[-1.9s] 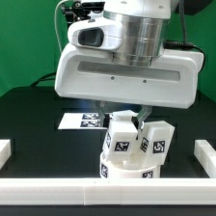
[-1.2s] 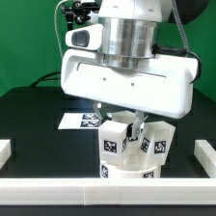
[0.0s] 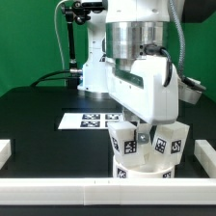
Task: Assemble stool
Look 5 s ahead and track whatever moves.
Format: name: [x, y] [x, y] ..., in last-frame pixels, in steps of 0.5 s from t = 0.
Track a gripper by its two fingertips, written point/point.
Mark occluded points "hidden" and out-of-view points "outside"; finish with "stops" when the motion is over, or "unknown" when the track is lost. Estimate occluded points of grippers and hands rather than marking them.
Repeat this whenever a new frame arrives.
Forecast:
gripper: [132, 133]/[140, 140] [141, 134]/[143, 141] [139, 124]/[148, 136] [138, 120]/[150, 131] [130, 114]/[160, 122] [126, 114]/[159, 120] [120, 116]/[165, 117] [117, 118]/[161, 116] [115, 120]/[145, 113] [113, 122]/[133, 113] [126, 128]/[128, 115]

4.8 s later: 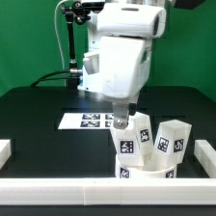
white stool leg: [127, 146] [127, 147] [126, 149] [127, 149] [128, 149] [133, 147] [139, 144] [138, 147] [143, 150] [149, 151] [151, 152]
round white stool seat: [146, 167] [145, 168] [143, 169] [143, 170] [143, 170] [145, 169] [149, 167] [148, 168] [151, 169] [155, 168] [159, 169]
white stool leg: [171, 145] [170, 145] [168, 146] [168, 147] [168, 148] [171, 147] [176, 146] [174, 147] [177, 147] [181, 147] [184, 148]
white stool leg: [138, 135] [135, 136] [133, 137] [132, 137] [133, 138] [136, 137] [140, 136] [141, 137] [142, 137] [145, 137] [152, 138]
gripper: [121, 125]/[129, 114] [129, 138]/[130, 124] [129, 141]/[131, 131] [127, 139]/[130, 132] [123, 138]/[135, 133] [126, 131]/[147, 130] [130, 129]/[153, 132] [130, 130]/[152, 136] [138, 134]/[149, 141] [144, 134]/[149, 142] [148, 135]/[145, 143]

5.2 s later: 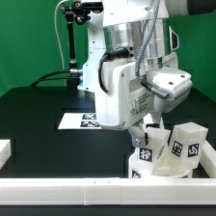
white stool leg: [152, 153] [163, 153] [165, 152] [167, 152] stops
round white stool seat: [160, 170] [173, 171] [175, 171] stops
white stool leg: [186, 148] [199, 150] [201, 150] [203, 151] stops
white stool leg: [156, 138] [166, 137] [168, 137] stops
gripper: [151, 136]/[143, 144] [166, 136]/[155, 143] [172, 133]/[155, 145] [176, 121]/[163, 132] [160, 121]/[180, 129] [156, 122]/[191, 126] [150, 127]/[197, 125] [143, 129]/[189, 125] [148, 131]/[186, 125] [150, 137]/[181, 131] [156, 138]/[173, 135]

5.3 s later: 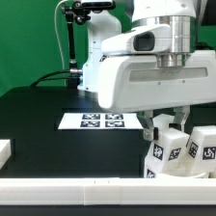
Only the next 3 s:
white stool leg: [167, 153] [165, 153] [162, 154] [162, 151] [160, 150] stops
round white stool seat: [177, 171] [179, 171] [181, 171] stops
white stool leg: [202, 152] [204, 150] [206, 148] [206, 148] [206, 151] [206, 153] [206, 153]
white stool leg: [169, 137] [170, 137] [171, 137] [174, 137] [177, 138] [178, 139] [178, 139]
gripper: [155, 138]/[173, 135] [151, 137]/[174, 136] [153, 136]/[175, 137] [160, 134]/[177, 137] [161, 132]/[170, 136] [157, 117]/[175, 122] [156, 117]/[176, 123]

